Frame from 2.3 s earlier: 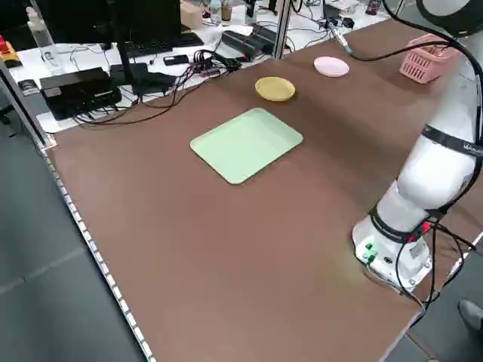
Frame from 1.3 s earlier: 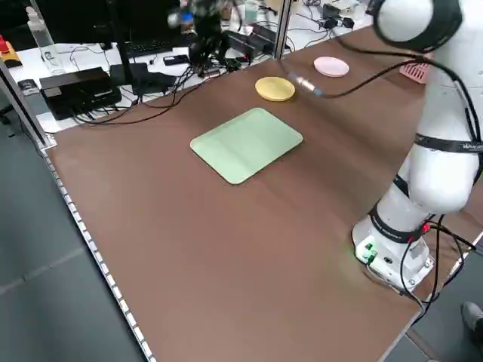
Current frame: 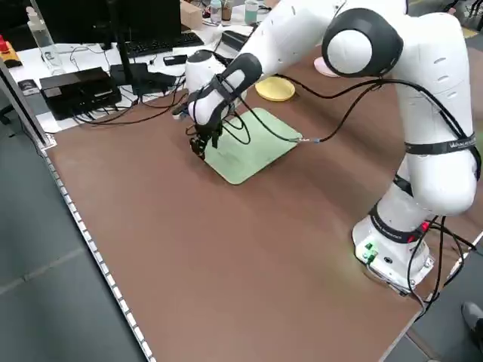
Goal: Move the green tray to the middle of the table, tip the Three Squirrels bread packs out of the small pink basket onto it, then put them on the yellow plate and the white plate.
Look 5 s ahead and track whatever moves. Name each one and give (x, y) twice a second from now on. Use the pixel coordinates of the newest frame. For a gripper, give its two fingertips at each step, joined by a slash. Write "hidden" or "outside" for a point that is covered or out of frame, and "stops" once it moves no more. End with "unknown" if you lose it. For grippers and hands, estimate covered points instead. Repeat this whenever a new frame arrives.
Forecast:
left gripper: (202, 158)/(216, 147) (204, 157)/(212, 150) (205, 155)/(209, 153) (203, 156)/(210, 154) (201, 157)/(210, 155) (199, 158)/(211, 155) (198, 142)/(205, 145) (204, 149)/(209, 149) (205, 151)/(210, 149) stops

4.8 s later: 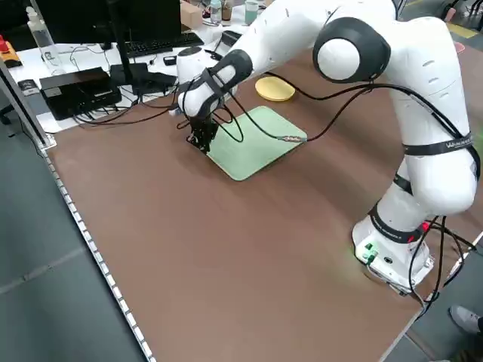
green tray: (250, 143) (250, 142) (250, 142) (251, 142) (275, 141) (300, 139) (325, 138) (341, 129) (357, 120) (364, 116) (364, 116)
left gripper: (205, 154)/(208, 152) (205, 155)/(209, 153) (206, 156)/(209, 154) (206, 158)/(210, 155) (230, 152)/(234, 150) (254, 147)/(258, 145) (278, 142)/(282, 140) (298, 134)/(302, 132) (318, 125)/(322, 123) (311, 95)/(318, 93) (285, 51)/(297, 49)

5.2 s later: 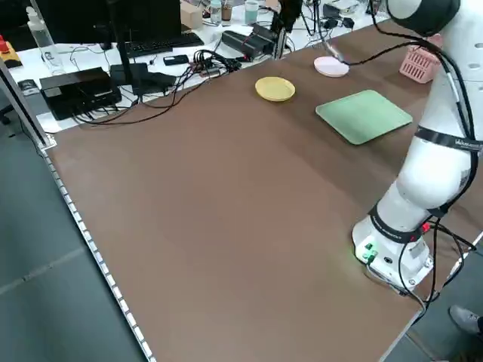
small pink basket: (430, 58) (430, 58) (430, 58) (430, 58) (430, 58) (429, 50) (427, 40) (423, 33) (409, 36) (396, 39) (383, 51)
left gripper: (275, 33)/(289, 32) (275, 29)/(290, 26) (276, 25)/(291, 21) (276, 20)/(292, 15) (276, 15)/(293, 10) (276, 12)/(293, 8) (276, 11)/(293, 6) (276, 10)/(293, 5) (276, 10)/(293, 5) (276, 10)/(293, 5) (268, 10)/(285, 6)
right gripper: outside outside outside (420, 64)/(425, 57) (419, 67)/(422, 62) (420, 57)/(423, 53) (421, 45)/(424, 41) (420, 34)/(423, 30) (409, 32)/(411, 28) (397, 29)/(399, 25) (386, 40)/(388, 36)

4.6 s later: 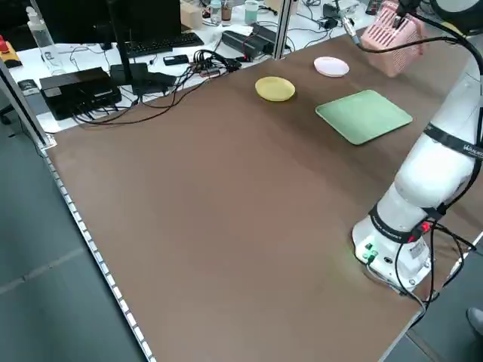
small pink basket: (393, 39) (381, 54) (373, 65) (371, 71) (368, 76) (362, 80) (357, 83) (352, 86) (356, 86) (360, 86) (365, 83)
left gripper: (276, 10)/(293, 5) (266, 10)/(282, 6) (260, 11)/(276, 7) stops
right gripper: (395, 29)/(397, 25) (383, 42)/(386, 39) (376, 51)/(378, 48) (374, 53)/(375, 50) (373, 56)/(373, 52) (372, 58)/(372, 53) (370, 61)/(369, 57) (367, 64)/(365, 60) (372, 65)/(370, 61) (377, 65)/(376, 61) (383, 62)/(381, 58)

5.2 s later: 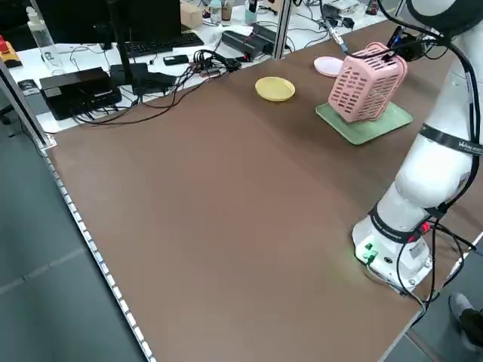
small pink basket: (368, 82) (370, 80) (372, 79) (374, 77) (374, 72) (368, 73) (361, 74) (356, 71) (350, 66) (345, 62) (340, 60)
left gripper: (260, 11)/(276, 7) (260, 11)/(276, 7) (260, 11)/(276, 7) (260, 11)/(276, 7) (260, 11)/(276, 7) (258, 12)/(275, 8) (256, 13)/(273, 9) (254, 15)/(273, 10) stops
right gripper: (386, 61)/(383, 57) (390, 59)/(388, 55) (395, 57)/(393, 53) (399, 55)/(397, 51) (402, 51)/(400, 47) (396, 52)/(394, 48) (391, 53)/(388, 49) (386, 49)/(383, 45) (381, 45)/(379, 41) (375, 41)/(373, 38) (369, 38)/(367, 35)

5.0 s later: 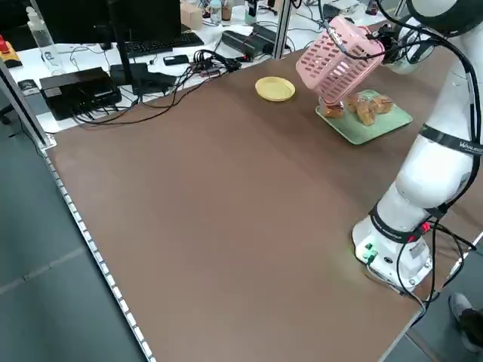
small pink basket: (340, 60) (346, 48) (353, 37) (363, 35) (373, 36) (391, 38) (411, 40) (423, 43) (425, 50) (426, 56) (427, 60)
left gripper: (253, 17)/(272, 11) (275, 31)/(294, 26) (297, 45)/(317, 40) (313, 57)/(332, 52) (328, 69)/(346, 63) (344, 85)/(357, 78) (361, 104)/(368, 95) (371, 114)/(375, 105) (371, 113)/(375, 106) stops
right gripper: (369, 38)/(367, 35) (373, 26)/(371, 22) (377, 13)/(374, 9) (378, 15)/(378, 11) (379, 21)/(381, 17) (393, 28)/(395, 25) (409, 37)/(411, 33) (420, 44)/(422, 41) (421, 52)/(424, 48) (423, 59)/(426, 55) (424, 63)/(427, 60)

